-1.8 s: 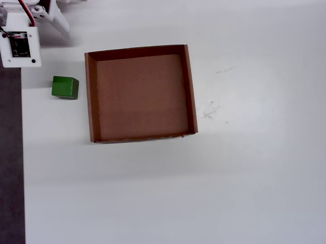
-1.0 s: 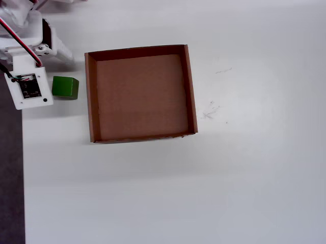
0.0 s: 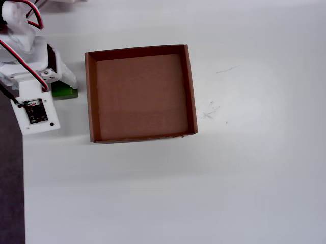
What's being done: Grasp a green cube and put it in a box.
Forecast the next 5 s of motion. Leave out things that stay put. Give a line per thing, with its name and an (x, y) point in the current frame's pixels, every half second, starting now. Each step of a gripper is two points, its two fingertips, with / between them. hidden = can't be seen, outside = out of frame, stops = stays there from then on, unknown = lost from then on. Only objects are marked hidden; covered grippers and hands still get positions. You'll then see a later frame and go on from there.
green cube: (65, 87) (62, 88) (60, 89) (59, 89) (56, 86) (52, 80) hidden hidden (113, 70) stops
white robot gripper: (77, 88)/(49, 91) (74, 88)/(50, 92) (72, 88)/(50, 92) (71, 87)/(48, 91) (69, 83)/(46, 88) (74, 73)/(51, 80) (98, 65)/(78, 75) (112, 64)/(93, 77) (125, 63)/(105, 77) (125, 60)/(103, 76) (115, 58)/(91, 72)

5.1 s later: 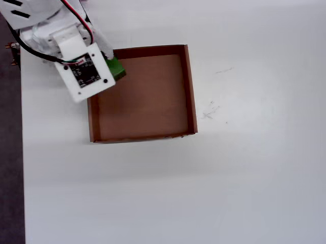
white robot gripper: (112, 58)/(88, 71) (70, 42)/(41, 39) (71, 49)/(45, 45) (72, 53)/(48, 48) stops

